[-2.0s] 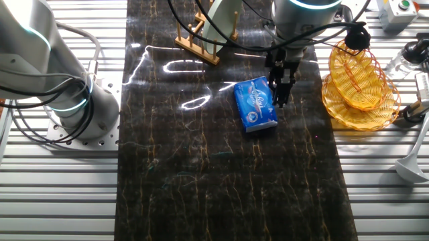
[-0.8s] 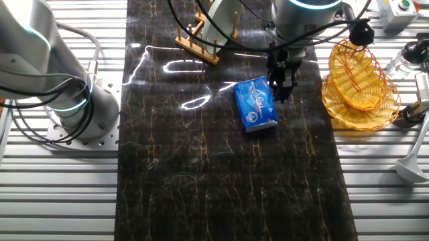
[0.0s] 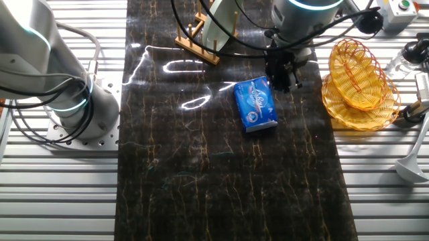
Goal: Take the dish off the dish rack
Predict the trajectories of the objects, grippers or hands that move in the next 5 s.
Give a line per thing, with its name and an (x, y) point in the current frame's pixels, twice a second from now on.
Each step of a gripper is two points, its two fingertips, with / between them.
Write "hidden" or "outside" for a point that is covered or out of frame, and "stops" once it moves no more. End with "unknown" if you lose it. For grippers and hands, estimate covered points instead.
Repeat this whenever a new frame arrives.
gripper: (273, 88)/(273, 88) (273, 88)/(273, 88) (273, 88)/(273, 88) (272, 88)/(272, 88) (272, 87)/(272, 87) (266, 63)/(269, 67) (243, 25)/(252, 38) (235, 6)/(243, 18) stops

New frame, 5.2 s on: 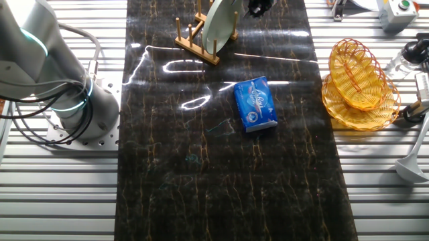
gripper: (233, 6)/(244, 16) outside outside/(225, 0) outside/(223, 3) outside/(221, 2) outside/(220, 2) (216, 0)/(217, 2) outside/(217, 2) stops

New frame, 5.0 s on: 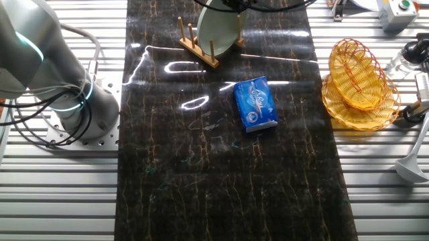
pale green dish: (221, 27) (222, 28) (224, 29) (225, 30) (225, 31) (224, 31) (223, 30) (224, 28) (224, 24) (223, 17) (222, 10)
gripper: outside outside/(216, 0) (218, 3)/(219, 5) (219, 5)/(220, 6) (220, 6)/(220, 7) (221, 6)/(222, 7) (221, 5)/(221, 6) (220, 2)/(221, 3) outside outside outside

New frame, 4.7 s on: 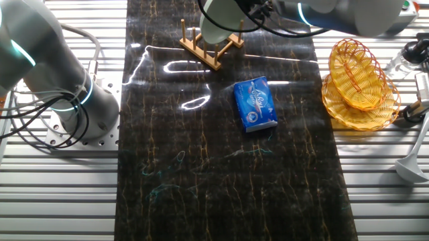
pale green dish: (223, 14) (221, 8) (221, 3) (222, 0) (228, 1) (238, 12) (250, 26) (255, 34) (260, 41) (263, 46) (262, 50)
gripper: outside outside outside outside outside outside outside (244, 6)/(245, 7) (245, 14)/(246, 15) (245, 19)/(246, 20) (245, 22)/(246, 23)

